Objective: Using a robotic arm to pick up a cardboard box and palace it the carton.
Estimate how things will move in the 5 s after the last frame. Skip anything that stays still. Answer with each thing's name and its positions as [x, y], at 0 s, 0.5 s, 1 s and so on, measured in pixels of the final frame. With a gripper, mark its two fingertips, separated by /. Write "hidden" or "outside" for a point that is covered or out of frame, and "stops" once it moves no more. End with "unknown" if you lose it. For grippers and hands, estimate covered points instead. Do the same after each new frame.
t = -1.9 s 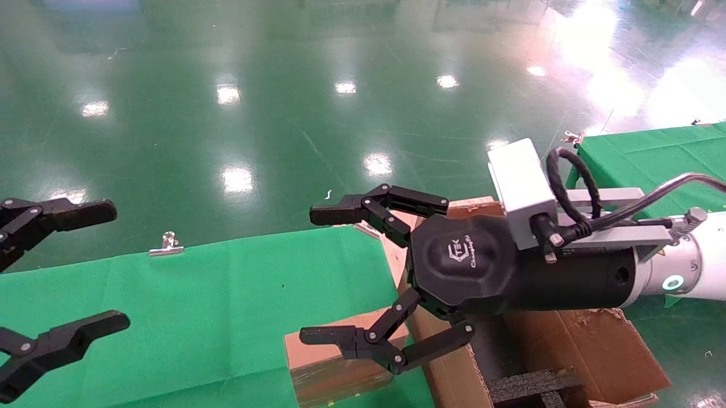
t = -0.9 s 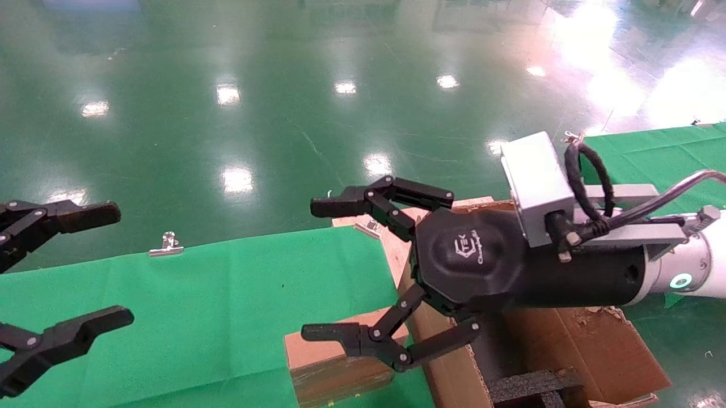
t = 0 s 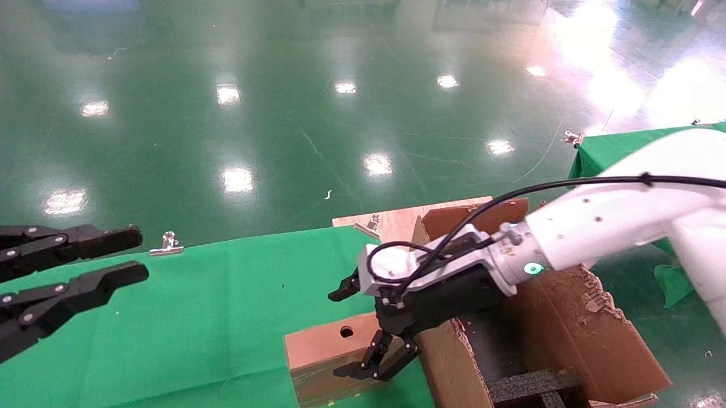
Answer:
small brown cardboard box: [344, 362] [344, 362] [344, 362] [344, 362] [346, 364] [363, 338] [403, 268] [442, 199] [531, 231] [572, 256] [563, 262]
robot's left gripper: [52, 291]/[46, 247] [55, 273]/[53, 261] [54, 269]/[54, 264] [54, 278]/[51, 257] [48, 302]/[39, 239] [34, 325]/[23, 229] [29, 331]/[17, 226] stops
robot's right gripper: [337, 367]/[331, 306] [355, 368]/[342, 314] [369, 369]/[350, 318] [366, 368]/[350, 322] [360, 361]/[350, 332] [352, 336]/[348, 323] [352, 232]/[351, 220] [426, 172]/[426, 161] [553, 202]/[555, 192] [581, 235]/[585, 227] [572, 240]/[576, 234]

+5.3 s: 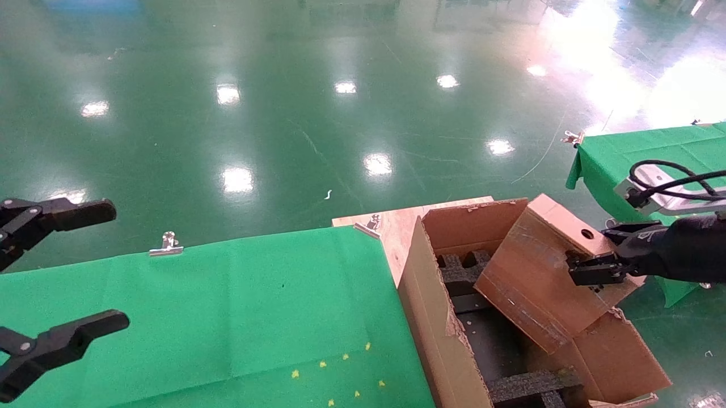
small brown cardboard box: [558, 273] [562, 303] [576, 299] [578, 297] [580, 295] [572, 298] [564, 305] [557, 313] [549, 322] [546, 328] [544, 330]
robot's right gripper: [569, 252]/[574, 247] [576, 277]/[582, 274] [587, 277]/[593, 274] [585, 276]/[591, 274] [588, 274]/[594, 272] [580, 278]/[587, 277] [574, 287]/[581, 286] [563, 302]/[569, 301] [552, 317]/[558, 316] [547, 330]/[553, 329] [543, 333]/[549, 332]

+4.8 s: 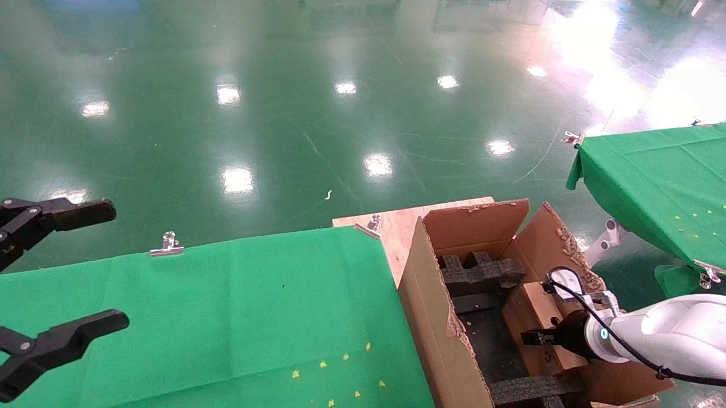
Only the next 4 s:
small brown cardboard box: [544, 330] [543, 330] [528, 332] stops
robot's right gripper: [544, 333]/[550, 332] [541, 328]/[550, 326] [535, 309]/[556, 304] [485, 249]/[519, 241] [433, 215]/[469, 205] [421, 226]/[456, 213] [379, 256]/[409, 234] [336, 284]/[360, 246] [305, 309]/[319, 244]

